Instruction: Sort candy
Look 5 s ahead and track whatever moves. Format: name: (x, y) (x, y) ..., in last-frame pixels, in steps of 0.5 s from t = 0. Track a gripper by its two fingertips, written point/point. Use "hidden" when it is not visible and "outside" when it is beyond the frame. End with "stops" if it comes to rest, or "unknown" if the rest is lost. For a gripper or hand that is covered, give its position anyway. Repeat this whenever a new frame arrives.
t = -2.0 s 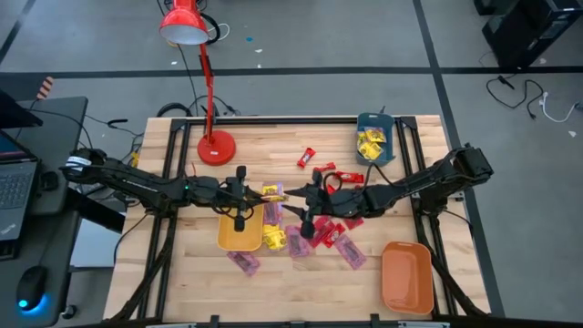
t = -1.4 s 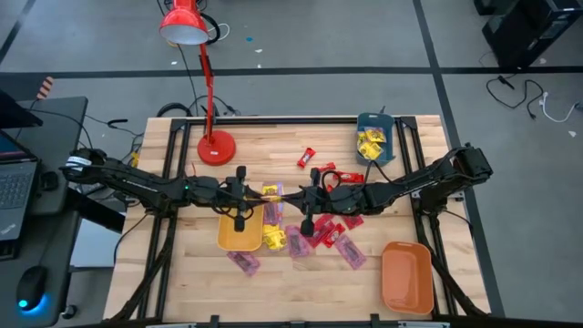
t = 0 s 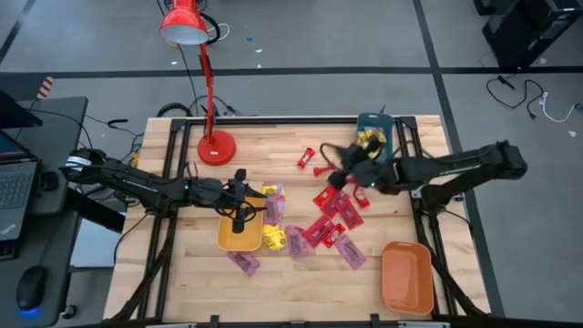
yellow and pink candy packet: hidden (363, 137) (368, 133) (368, 135) (367, 140) (368, 142) (372, 147) stops
robot's right gripper: (337, 147)/(337, 147) (377, 134)/(377, 134) (370, 129)/(370, 129) (367, 137)/(367, 137) (372, 143)/(372, 143) (373, 144)/(375, 143) (369, 138)/(375, 136) (342, 137)/(347, 133) (313, 188)/(315, 181) (292, 228)/(293, 220) (281, 242)/(281, 234)

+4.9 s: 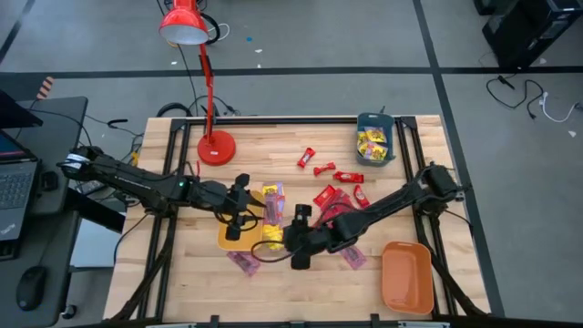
yellow candy packet: (276, 240) (276, 240) (276, 240) (277, 239) (277, 238) (278, 237) (277, 239) (273, 251) (269, 265) (266, 259) (264, 255)
robot's left gripper: (266, 207)/(264, 218) (258, 216)/(256, 227) (251, 225)/(250, 236) (246, 225)/(246, 237) (245, 222)/(246, 234) (246, 221)/(246, 233) (246, 221)/(246, 233) (254, 228)/(254, 240) (263, 248)/(260, 261) (264, 248)/(261, 261) (263, 254)/(262, 255)
robot's right gripper: (283, 239)/(284, 231) (281, 251)/(281, 242) (282, 253)/(282, 241) (279, 254)/(279, 243) (281, 251)/(281, 241) (283, 247)/(284, 238) (284, 243)/(284, 242) (283, 255)/(283, 255) (279, 266)/(279, 266) (275, 258)/(275, 258) (274, 257)/(274, 256)

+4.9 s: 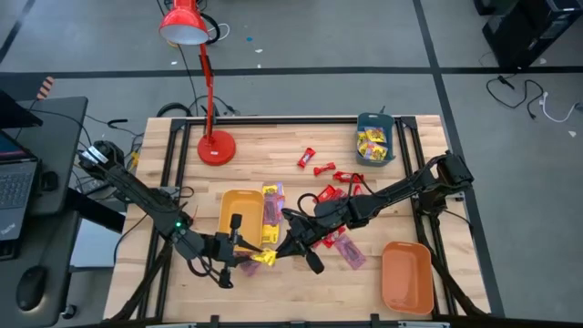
yellow candy packet: (264, 257) (261, 247) (260, 231) (265, 223) (267, 219) (268, 217) (267, 221) (267, 223) stops
robot's left gripper: (263, 252)/(262, 257) (260, 245)/(260, 245) (254, 229)/(254, 229) (261, 221)/(261, 221) (264, 217)/(264, 217) (266, 219)/(266, 219) (264, 222)/(264, 222) (261, 225)/(261, 225) stops
robot's right gripper: (274, 257)/(274, 256) (280, 253)/(278, 248) (283, 232)/(282, 225) (279, 231)/(280, 222) (278, 225)/(279, 216) (277, 219)/(278, 212) (278, 217)/(278, 217) (282, 223)/(283, 220) (285, 231)/(286, 219) (281, 228)/(281, 221) (281, 224)/(281, 224)

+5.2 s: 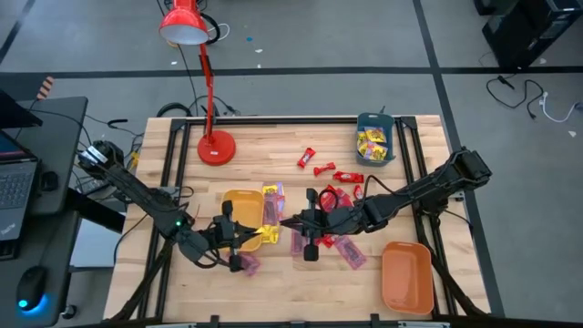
yellow candy packet: (266, 230) (264, 229) (269, 220) (269, 222) (270, 224) (269, 224) (271, 225) (272, 227) (272, 226) (277, 216) (306, 173)
robot's left gripper: (262, 231)/(262, 231) (261, 228)/(261, 228) (265, 221)/(265, 221) (268, 222)/(268, 222) (267, 225)/(267, 225) (264, 228)/(264, 228) (266, 226)/(266, 226) (267, 227)/(267, 227) (267, 226)/(267, 226) (265, 219)/(267, 226) (258, 205)/(262, 213)
robot's right gripper: (281, 224)/(281, 224) (281, 235)/(281, 229) (279, 228)/(280, 215) (278, 220)/(279, 214) (279, 219)/(279, 219) (282, 219)/(282, 219) (287, 236)/(287, 222) (283, 232)/(283, 218) (283, 228)/(282, 225) (282, 223)/(282, 223) (318, 172)/(318, 172)

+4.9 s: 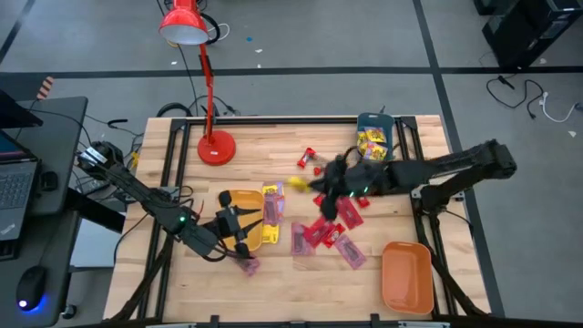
yellow candy packet: (298, 184) (341, 128) (358, 115) (367, 122) (366, 129) (366, 137) (366, 139) stops
robot's left gripper: (260, 209)/(263, 218) (260, 185)/(264, 193) (267, 165)/(270, 173) (263, 148)/(266, 155) (265, 138)/(267, 145) (253, 113)/(256, 120) (246, 107)/(249, 114) (244, 106)/(247, 112) (244, 106)/(247, 112) (244, 106)/(247, 112) (252, 117)/(254, 123)
robot's right gripper: (309, 185)/(309, 185) (347, 132)/(347, 132) (363, 117)/(363, 117) (372, 124)/(372, 124) (378, 123)/(378, 123) (372, 140)/(372, 140) (372, 145)/(372, 145) (371, 147)/(371, 147) (370, 145)/(372, 145) (376, 143)/(380, 143) (356, 128)/(359, 126)

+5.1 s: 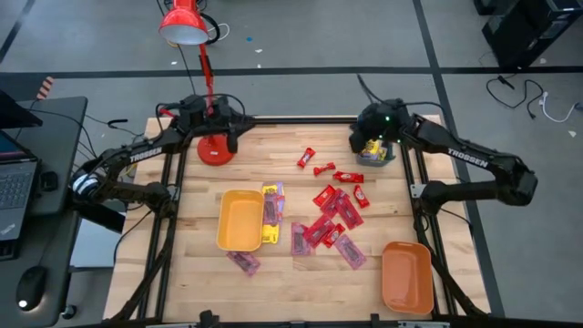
robot's left gripper: (255, 120)/(256, 126) (261, 128)/(263, 135) (258, 129)/(261, 134) (256, 133)/(259, 138) (255, 136)/(257, 141) (254, 136)/(257, 141) (254, 135)/(257, 141) (254, 135)/(257, 141) (254, 136)/(257, 141) (257, 140)/(260, 146) (258, 142)/(261, 148)
robot's right gripper: (348, 128)/(350, 126) (315, 153)/(316, 149) (297, 158)/(298, 155) (280, 167)/(281, 163) (274, 175)/(275, 170) (276, 183)/(277, 175) (279, 187)/(280, 180) (280, 184)/(280, 183) (281, 173)/(281, 173) (282, 174)/(283, 173) (280, 176)/(281, 166)

